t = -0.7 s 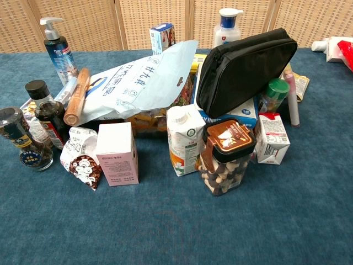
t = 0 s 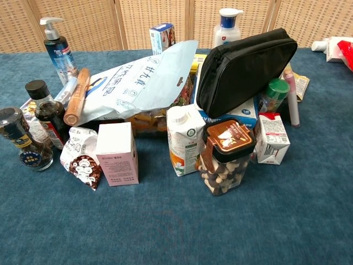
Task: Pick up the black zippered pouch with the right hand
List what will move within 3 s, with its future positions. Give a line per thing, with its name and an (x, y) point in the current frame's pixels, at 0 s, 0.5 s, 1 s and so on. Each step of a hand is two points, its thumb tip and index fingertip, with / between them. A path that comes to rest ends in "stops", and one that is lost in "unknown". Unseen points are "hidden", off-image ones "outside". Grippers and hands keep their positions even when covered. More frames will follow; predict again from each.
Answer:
black zippered pouch: (245, 72) (245, 72) (245, 72) (244, 74) (250, 73) (274, 48) (276, 3)
green-capped spice bottle: (272, 98) (272, 98) (272, 98) (272, 98) (279, 104) (305, 130) (305, 130)
clear pack of colored markers: (292, 95) (292, 95) (292, 95) (292, 95) (298, 93) (323, 98) (329, 116)
right robot hand: outside (316, 77)/(251, 19) (272, 84)/(202, 36) (254, 94)/(188, 60) (248, 101)/(207, 80) (261, 75)/(225, 53) (272, 23)/(226, 11)

